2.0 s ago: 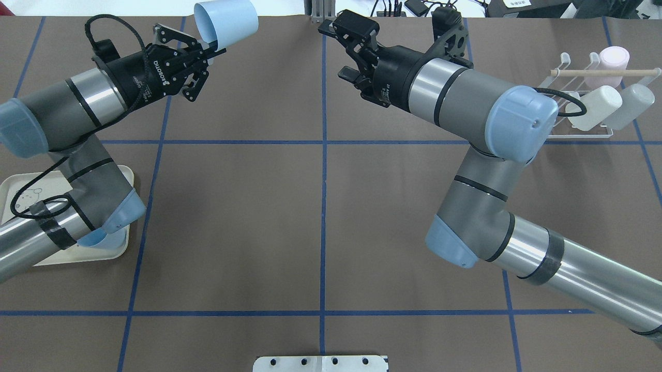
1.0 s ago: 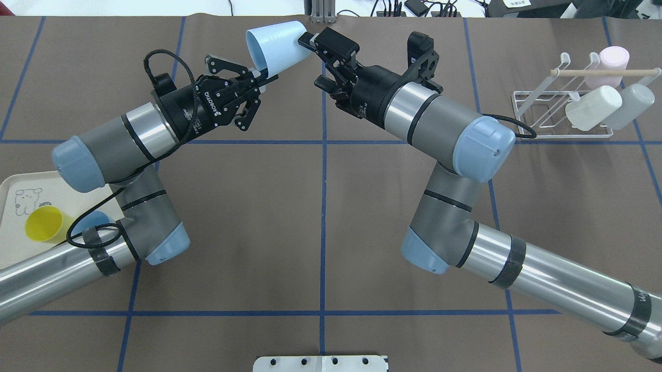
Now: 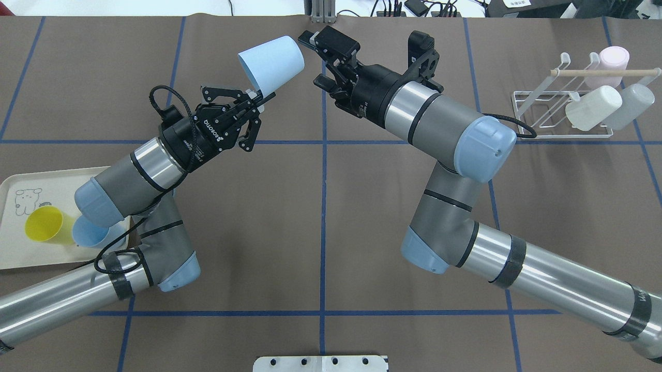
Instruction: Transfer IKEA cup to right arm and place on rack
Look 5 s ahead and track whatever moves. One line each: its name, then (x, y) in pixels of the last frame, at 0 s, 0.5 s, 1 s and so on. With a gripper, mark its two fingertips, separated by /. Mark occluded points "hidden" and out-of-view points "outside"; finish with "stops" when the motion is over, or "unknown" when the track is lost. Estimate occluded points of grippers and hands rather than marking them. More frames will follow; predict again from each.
light blue cup: (272, 65) (278, 70) (285, 75) (296, 80) (305, 85) (307, 86) (306, 84) (303, 83) (306, 80) (332, 53) (383, 42)
robot's left gripper: (273, 90)/(272, 89) (278, 95)/(277, 94) (287, 101)/(286, 100) (296, 106)/(296, 105) (306, 111)/(305, 110) (311, 110)/(310, 109) (310, 108)/(310, 107) (312, 112)/(304, 99) (313, 125)/(286, 85) (311, 125)/(283, 83) (309, 119)/(288, 80)
robot's right gripper: (302, 38)/(316, 77) (302, 38)/(316, 77) (302, 41)/(316, 79) (301, 43)/(316, 81) (301, 44)/(315, 82) (300, 45)/(315, 82) (300, 45)/(315, 82) (300, 50)/(310, 76) (302, 45)/(312, 72) (329, 11)/(338, 40) (375, 6)/(391, 29)

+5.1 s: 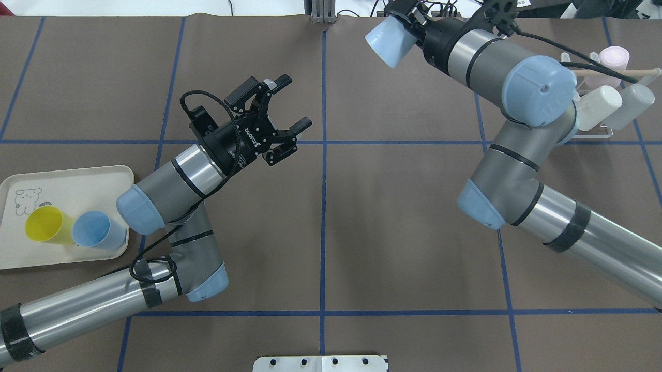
light blue cup: (393, 39) (483, 39) (541, 32) (573, 33) (597, 36) (606, 45) (599, 49) (593, 50) (594, 43) (604, 32) (629, 15)
robot's left gripper: (309, 117)/(291, 79) (299, 111)/(289, 74) (281, 118)/(278, 85) (275, 121)/(274, 88) (274, 121)/(273, 89) (272, 124)/(271, 92) (272, 124)/(270, 92) (271, 124)/(270, 93) (273, 125)/(272, 93) (273, 126)/(272, 94) (271, 130)/(270, 99)
robot's right gripper: (391, 9)/(409, 30) (480, 11)/(504, 21) (536, 6)/(564, 10) (575, 5)/(602, 5) (586, 15)/(613, 14) (591, 27)/(618, 25) (582, 33)/(609, 31) (574, 34)/(601, 31) (571, 29)/(598, 26) (587, 13)/(615, 11) outside

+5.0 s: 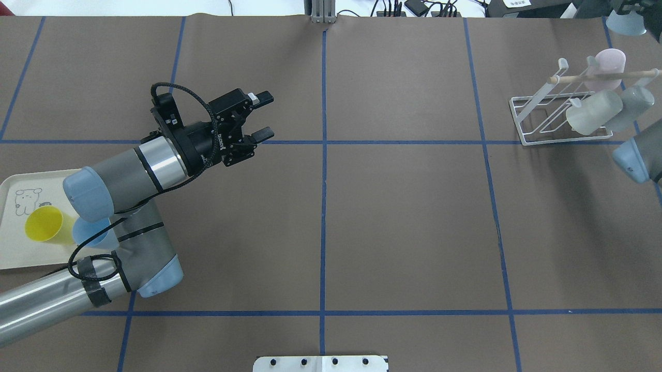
light blue cup: (630, 14) (614, 17) (608, 27) (601, 42) (595, 50) (595, 52) (597, 53) (600, 54) (590, 65) (582, 74) (580, 72)
robot's left gripper: (272, 129)/(271, 98) (262, 137)/(261, 107) (255, 141)/(254, 112) (251, 143)/(248, 114) (251, 143)/(249, 113) (251, 143)/(249, 113) (253, 142)/(250, 112) (255, 141)/(252, 111) stops
robot's right gripper: outside outside (599, 2)/(629, 5) (591, 19)/(620, 21) (587, 29)/(616, 31) (577, 32)/(606, 33) (582, 36)/(611, 37) (594, 30)/(623, 32) (597, 28)/(627, 30) (594, 30)/(634, 33) (596, 22)/(638, 25)

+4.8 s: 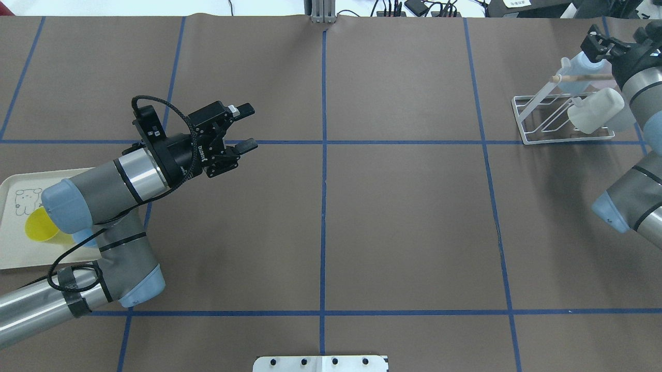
yellow cup: (51, 225) (51, 225) (51, 225) (51, 225) (51, 225) (51, 225) (51, 225) (51, 225) (52, 226) (49, 224) (44, 181)
robot's left gripper: (256, 141)/(253, 110) (248, 125)/(250, 91) (160, 98)/(170, 67) (59, 141)/(82, 131) (2, 190)/(34, 194) outside/(24, 212) (9, 220)/(38, 226) (22, 227)/(46, 232) (31, 228)/(45, 231) (36, 227)/(37, 227) (12, 185)/(12, 185)
robot's right gripper: (594, 28)/(636, 30) (608, 11)/(649, 14) outside outside/(620, 9) (560, 12)/(590, 28) (550, 20)/(579, 37) (546, 23)/(575, 41) (545, 24)/(575, 42) stops

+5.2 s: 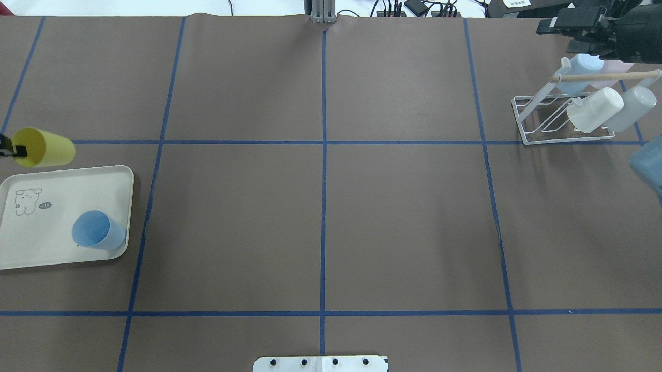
yellow cup: (43, 149) (115, 99) (188, 49) (241, 34) (270, 29) (291, 29) (303, 32) (314, 36) (327, 44) (339, 55) (346, 60)
robot's left gripper: (26, 151)/(27, 151) (84, 87)/(84, 86) (175, 57)/(176, 56) (238, 59)/(238, 58) (277, 56)/(277, 55) (274, 49)/(274, 48) (292, 50)/(291, 49) (312, 59)/(311, 58) (327, 69)/(327, 68) (340, 80)/(340, 79) (348, 86)/(348, 86)
robot's right gripper: (539, 28)/(566, 46) (523, 27)/(546, 50) (484, 10)/(502, 43) (456, 2)/(468, 40) (421, 10)/(427, 51) (377, 12)/(384, 54) (359, 11)/(365, 55) (355, 15)/(361, 58) (354, 17)/(360, 61) (353, 19)/(359, 62) (351, 23)/(358, 65)

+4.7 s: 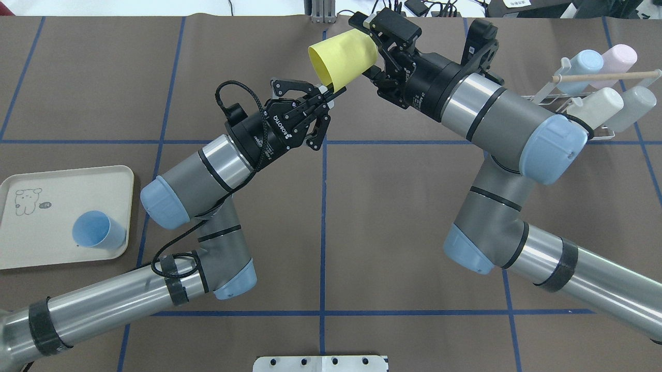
yellow cup: (343, 59) (348, 60) (352, 61) (347, 62) (345, 60) (382, 25) (438, 6) (508, 26) (558, 50) (593, 72) (591, 81)
robot's left gripper: (343, 84)/(342, 83) (352, 85)/(351, 84) (354, 85)/(354, 84) (352, 87)/(352, 86) (354, 110)/(335, 69) (350, 109)/(329, 64) (341, 88)/(325, 43) (321, 86)/(326, 46) (253, 96)/(267, 65) (235, 98)/(250, 69) (234, 98)/(249, 69)
robot's right gripper: (352, 20)/(359, 63) (351, 25)/(357, 67) (350, 26)/(357, 68) (348, 29)/(354, 63) (348, 28)/(353, 58) outside/(383, 21) outside/(452, 2) outside/(526, 16) (563, 37)/(595, 41) (581, 56)/(614, 57) (580, 65)/(612, 66)

